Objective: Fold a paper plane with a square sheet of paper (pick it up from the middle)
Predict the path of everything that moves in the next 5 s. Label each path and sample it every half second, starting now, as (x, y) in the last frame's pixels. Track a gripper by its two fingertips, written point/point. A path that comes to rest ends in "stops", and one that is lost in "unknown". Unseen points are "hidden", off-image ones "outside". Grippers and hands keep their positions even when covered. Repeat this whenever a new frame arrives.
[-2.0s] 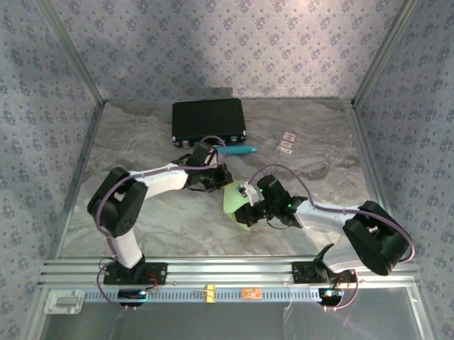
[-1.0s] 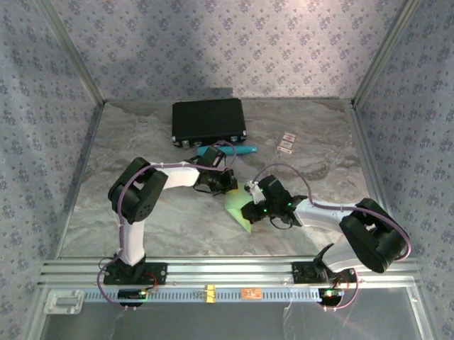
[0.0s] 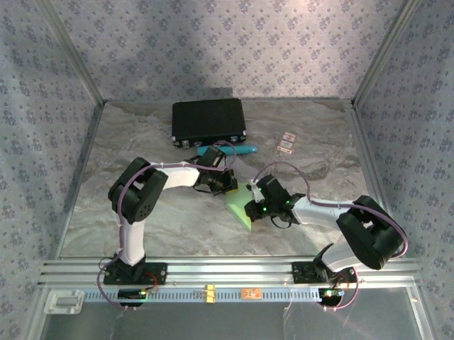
robot's left gripper: (237, 190)/(237, 189) (237, 190)/(237, 189) (237, 189)/(237, 189) (237, 189)/(237, 189) (237, 189)/(237, 189) (237, 189)/(237, 189) (235, 188)/(240, 186) (234, 187)/(235, 187) (239, 204)/(239, 204) stops

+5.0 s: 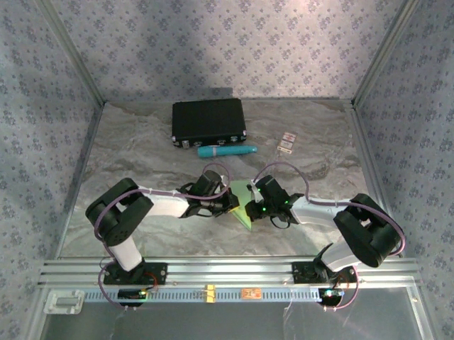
robot's right gripper: (248, 210)/(248, 210) (248, 210)/(248, 210) (246, 204)/(254, 203) (237, 217)/(237, 216) (239, 221)/(239, 221) (245, 227)/(245, 227) (239, 220)/(240, 220) (245, 225)/(246, 225) (253, 232)/(254, 231) (254, 224)/(256, 224) (250, 218)/(252, 218)

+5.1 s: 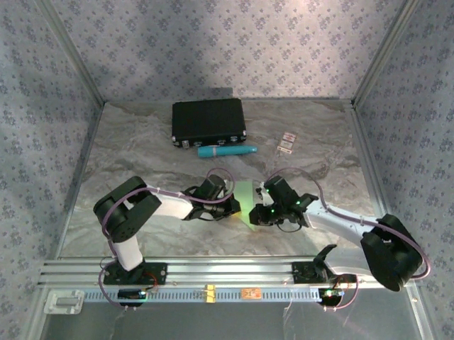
robot's left gripper: (239, 210)/(240, 210) (240, 210)/(240, 210) (241, 209)/(241, 209) (241, 209)/(241, 209) (241, 209)/(241, 209) (241, 209)/(241, 209) (241, 209)/(241, 209) (239, 209)/(239, 209) (244, 215)/(244, 215) (239, 212)/(239, 212) (227, 202)/(227, 202)
robot's right gripper: (250, 220)/(251, 220) (247, 224)/(248, 224) (246, 227)/(247, 227) (255, 228)/(256, 229) (250, 219)/(251, 220) (251, 218)/(252, 218) (246, 219)/(247, 219) (249, 224)/(250, 224) stops

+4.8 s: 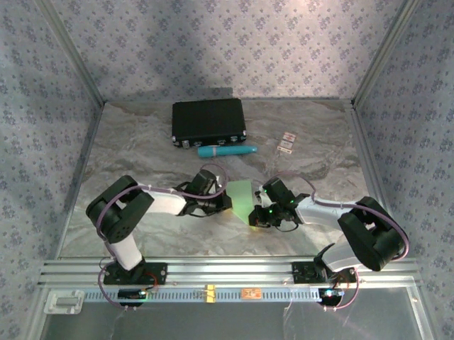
robot's left gripper: (231, 206)/(231, 206) (222, 197)/(222, 197) (233, 209)/(233, 209) (232, 207)/(232, 207) (232, 207)/(232, 207) (232, 207)/(232, 207) (227, 205)/(230, 204) (217, 196)/(222, 194) (208, 198)/(215, 194) stops
robot's right gripper: (250, 223)/(250, 223) (250, 223)/(250, 223) (250, 223)/(250, 223) (246, 217)/(247, 217) (238, 217)/(239, 217) (255, 228)/(256, 228) (260, 217)/(267, 218) (257, 212)/(266, 214) (250, 208)/(260, 209) (249, 207)/(258, 209) (248, 207)/(254, 208)

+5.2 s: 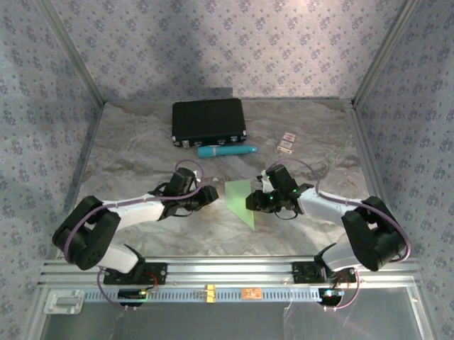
robot's left gripper: (210, 201)/(218, 196) (214, 203)/(221, 198) (215, 201)/(226, 193) (220, 199)/(231, 191) (226, 197)/(233, 191) (230, 194)/(233, 192) (229, 191)/(230, 191) (227, 191)/(227, 191) (230, 191)/(233, 189) stops
robot's right gripper: (246, 206)/(252, 206) (247, 206)/(248, 206) (248, 205)/(249, 205) (249, 203)/(250, 203) (250, 205)/(250, 205) (251, 206)/(251, 206) (250, 204)/(256, 205) (258, 199)/(267, 199) (257, 201)/(266, 200) (252, 207)/(261, 202) (248, 216)/(256, 209)

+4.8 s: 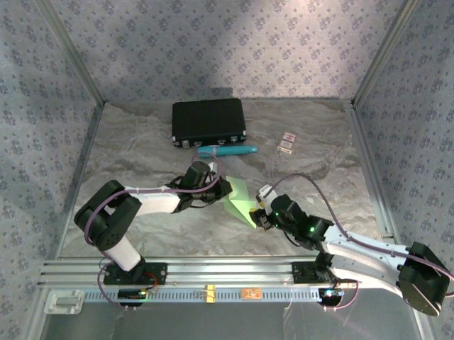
light green paper sheet: (240, 200) (239, 199) (237, 199) (237, 198) (235, 199) (232, 199) stops
robot's left gripper: (232, 190)/(232, 189) (232, 190)/(233, 189) (232, 191)/(233, 190) (232, 191)/(233, 190) (232, 191)/(233, 190) (219, 187)/(230, 180) (213, 190)/(225, 182) (216, 188)/(221, 184) (225, 192)/(225, 192) (234, 194)/(234, 194) (235, 194)/(235, 194)
robot's right gripper: (251, 210)/(259, 204) (243, 220)/(251, 212) (245, 217)/(251, 211) (245, 215)/(249, 212) (247, 215)/(248, 213) (243, 213)/(244, 212) stops

